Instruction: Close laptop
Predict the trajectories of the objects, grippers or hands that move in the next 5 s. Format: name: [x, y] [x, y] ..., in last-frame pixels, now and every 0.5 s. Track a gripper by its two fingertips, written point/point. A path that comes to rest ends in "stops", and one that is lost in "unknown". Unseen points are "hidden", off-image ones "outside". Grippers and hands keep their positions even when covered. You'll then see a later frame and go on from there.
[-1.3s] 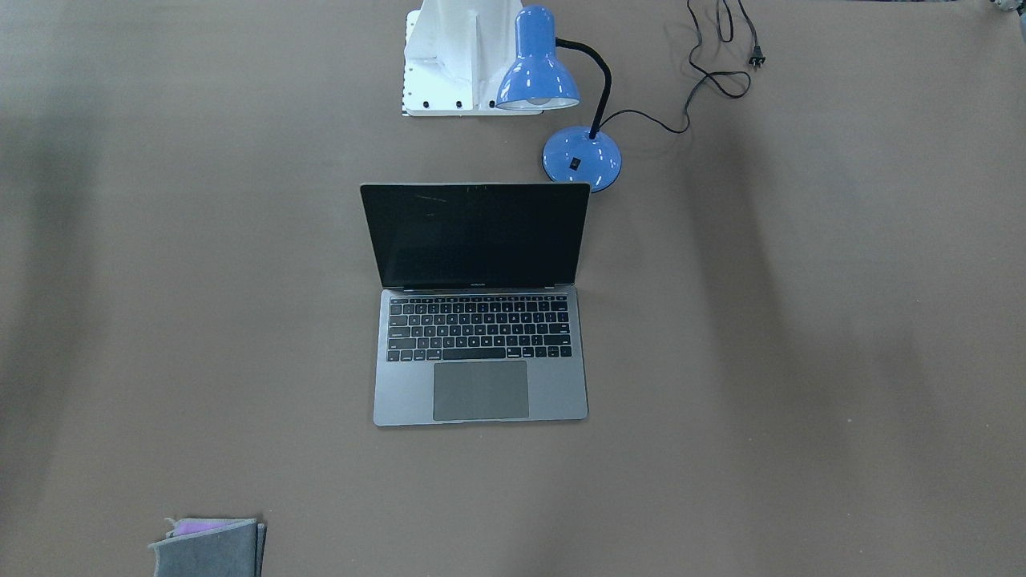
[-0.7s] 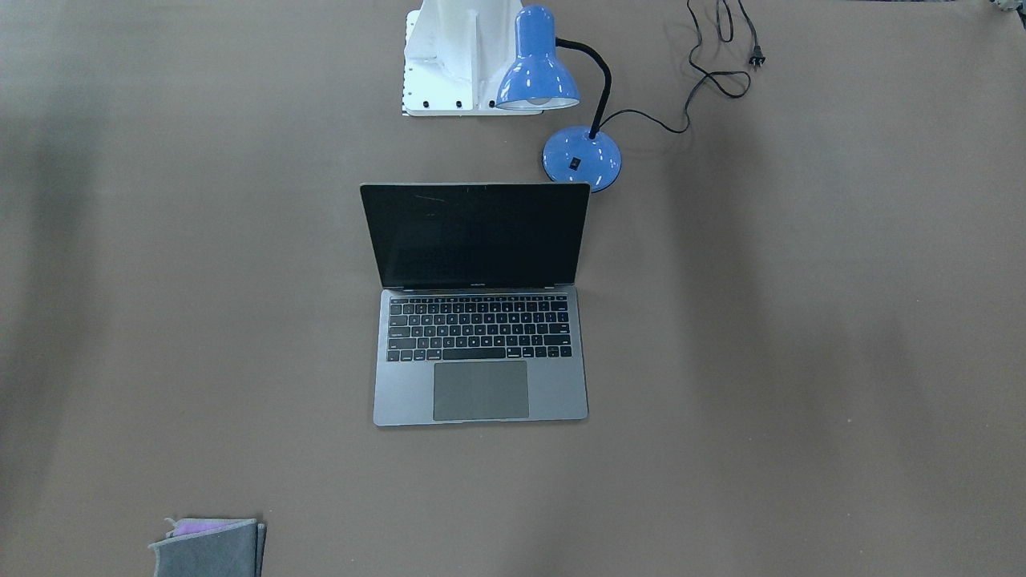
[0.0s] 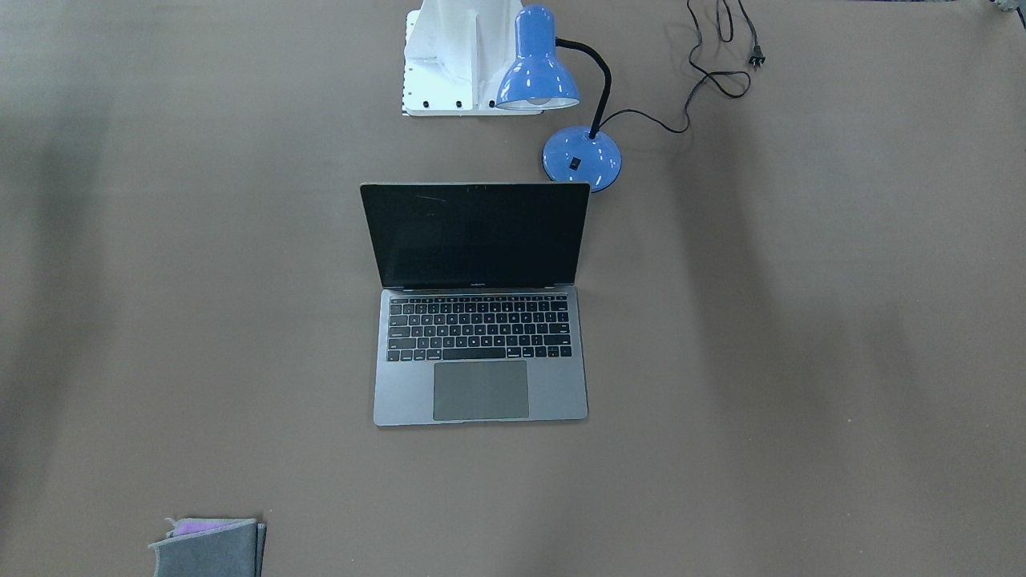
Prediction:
silver laptop: [478, 305] [478, 305] [478, 305] [478, 305] [478, 305] [478, 305] [478, 309] [478, 319] [479, 336] [480, 349] [481, 351]
robot's left gripper: outside outside/[1020, 155] [1020, 173]/[972, 158] [834, 159]/[831, 159] [683, 145]/[683, 145] [626, 148]/[626, 148] [593, 174]/[593, 174] [573, 197]/[573, 197] [561, 231]/[561, 231] [569, 286]/[569, 286] [577, 351]/[577, 351]
robot's right gripper: outside outside [54, 216]/outside [237, 185]/[210, 190] [356, 159]/[356, 159] [382, 171]/[382, 171] [390, 193]/[390, 193] [386, 216]/[386, 216] [380, 254]/[380, 254] [396, 308]/[396, 308] [410, 365]/[410, 365]

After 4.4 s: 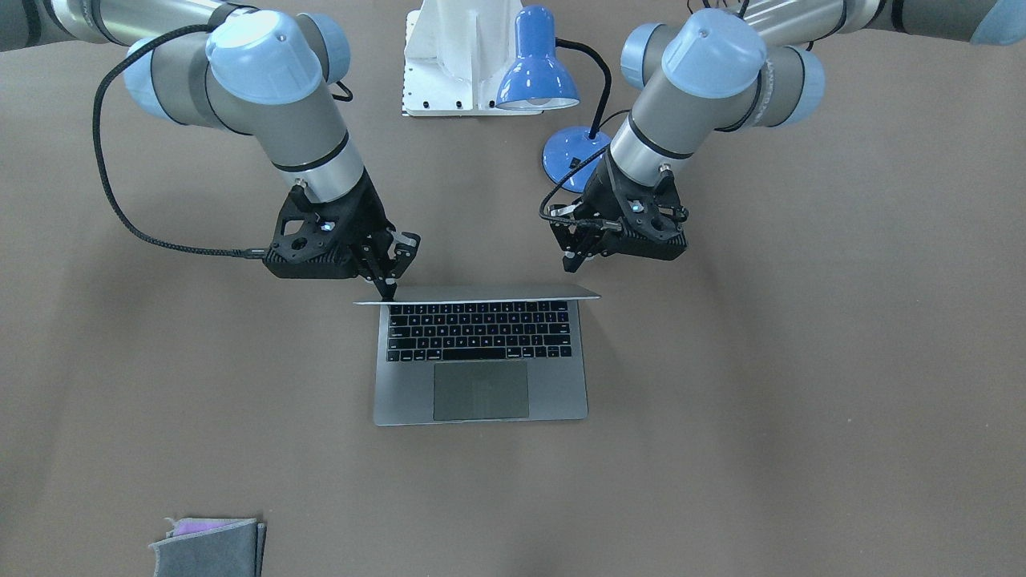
robot's left gripper: [566, 272]/[566, 272] [576, 333]/[576, 333] [584, 395]/[584, 395] [587, 414]/[587, 414] [592, 414]/[592, 414] [729, 364]/[696, 362] [915, 287]/[851, 275] outside/[981, 221] outside/[1013, 206] outside/[1023, 203] outside/[1023, 204]
robot's right gripper: [393, 294]/[393, 294] [406, 355]/[406, 355] [413, 392]/[413, 392] [408, 405]/[408, 405] [380, 418]/[380, 418] [174, 412]/[163, 412] outside outside outside outside outside

